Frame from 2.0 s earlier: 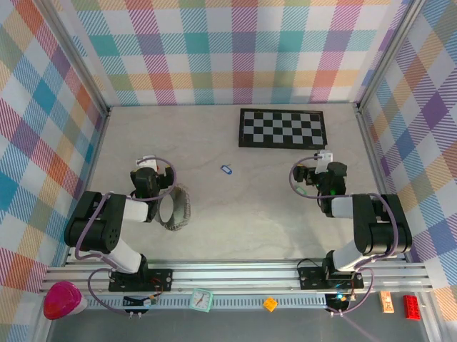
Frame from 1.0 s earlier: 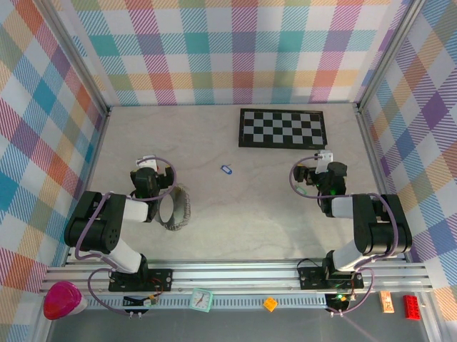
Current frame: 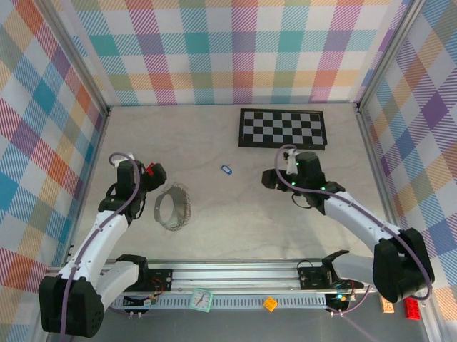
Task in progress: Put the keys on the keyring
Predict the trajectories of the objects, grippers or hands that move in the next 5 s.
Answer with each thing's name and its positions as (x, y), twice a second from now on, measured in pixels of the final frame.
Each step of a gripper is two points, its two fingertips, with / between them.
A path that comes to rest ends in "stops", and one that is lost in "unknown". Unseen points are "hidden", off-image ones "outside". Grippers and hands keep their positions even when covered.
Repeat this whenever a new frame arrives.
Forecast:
metal keyring holder with small rings: (173, 207) (173, 207) (173, 207) (173, 207) (173, 208) (173, 207) (179, 198) (206, 196) (226, 200) (231, 205) (231, 207)
robot's left gripper: (133, 181)/(157, 170) (147, 216)/(165, 205) (155, 229)/(168, 223) (163, 227)/(170, 223) (164, 226)/(167, 225) (164, 220)/(164, 220) (173, 190)/(173, 190) (208, 182)/(208, 182) (226, 193)/(226, 193) (233, 197)/(233, 197) (234, 196)/(234, 196)
robot's right gripper: (265, 176)/(279, 177) (254, 181)/(268, 182) (253, 182)/(265, 184) (253, 182)/(265, 184) (253, 182)/(266, 184) (254, 180)/(266, 182) (257, 178)/(270, 179) (261, 165)/(274, 163) (253, 184)/(258, 173) (244, 196)/(246, 189) (236, 199)/(236, 194)

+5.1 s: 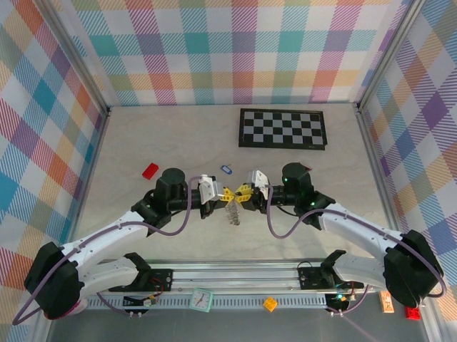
robot's left gripper: (234, 197)/(234, 197) (233, 196)/(233, 197) (217, 190)/(221, 199) (220, 200)/(223, 207) (225, 206)/(228, 212) (229, 205)/(231, 210) (228, 204)/(230, 209) (229, 207)/(229, 207) (225, 210)/(227, 219) (217, 203)/(220, 212) (222, 201)/(225, 207)
robot's right gripper: (235, 199)/(236, 194) (234, 199)/(234, 199) (235, 198)/(235, 198) (234, 198)/(234, 198) (232, 200)/(232, 200) (231, 201)/(231, 201) stops

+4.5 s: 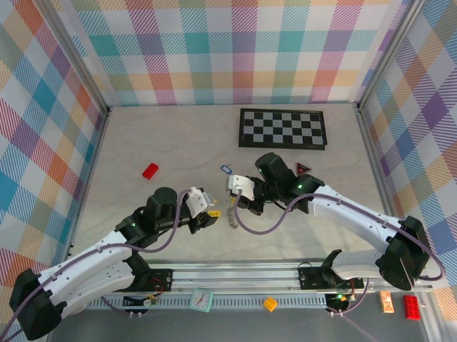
robot's left gripper: (216, 203)/(220, 212) (222, 201)/(225, 207) (226, 204)/(227, 207) (228, 207)/(228, 207) (228, 210)/(228, 210) (230, 209)/(230, 209) (227, 204)/(229, 210) (225, 205)/(226, 209) (226, 209)/(226, 209) stops
robot's right gripper: (232, 201)/(232, 201) (230, 204)/(230, 204) (230, 204)/(230, 204) (232, 204)/(232, 200) (236, 207)/(237, 201) (233, 210)/(233, 204) (232, 208)/(232, 208) (229, 207)/(229, 207) (230, 210)/(229, 208) (235, 210)/(235, 204) (231, 209)/(231, 205)

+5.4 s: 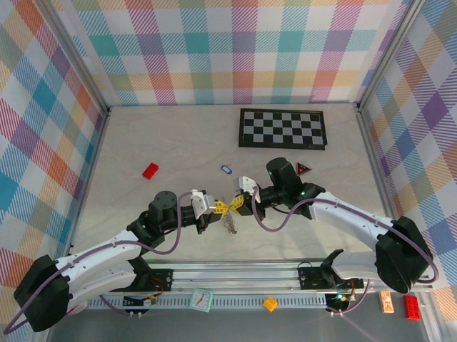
metal keyring holder with small rings: (228, 216) (228, 215) (228, 214) (225, 212) (222, 209) stops
key with green tag: hidden hidden hidden hidden hidden (301, 190) (301, 189) (301, 187) (282, 193) (262, 206) (262, 208)
robot's left gripper: (227, 208)/(227, 208) (228, 208)/(228, 209) (227, 208)/(227, 208) (223, 204)/(223, 204) (221, 200)/(221, 200) stops
robot's right gripper: (230, 209)/(230, 209) (230, 209)/(230, 209) (238, 204)/(239, 199) (277, 189)/(285, 189) (301, 190)/(309, 192) (290, 182)/(298, 184) (291, 186)/(298, 186) (296, 186)/(296, 186) (278, 189)/(278, 189) (260, 200)/(261, 200) (260, 198)/(260, 198)

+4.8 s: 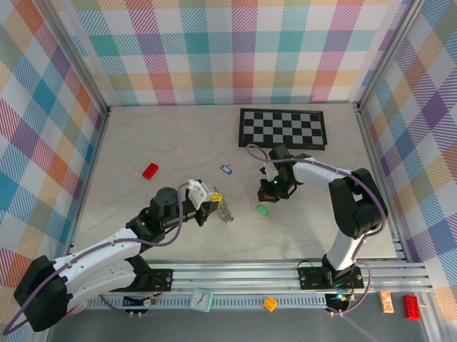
key with green tag: (262, 209) (261, 206) (262, 206) (262, 206) (261, 203) (254, 200) (241, 198) (235, 199) (230, 201) stops
robot's right gripper: (260, 202)/(260, 202) (263, 198)/(263, 198) (261, 198)/(263, 198) (262, 199)/(263, 199) (262, 199)/(262, 199) (253, 190)/(253, 190) (243, 193)/(243, 193) (234, 196)/(234, 196) (230, 197)/(230, 197) stops

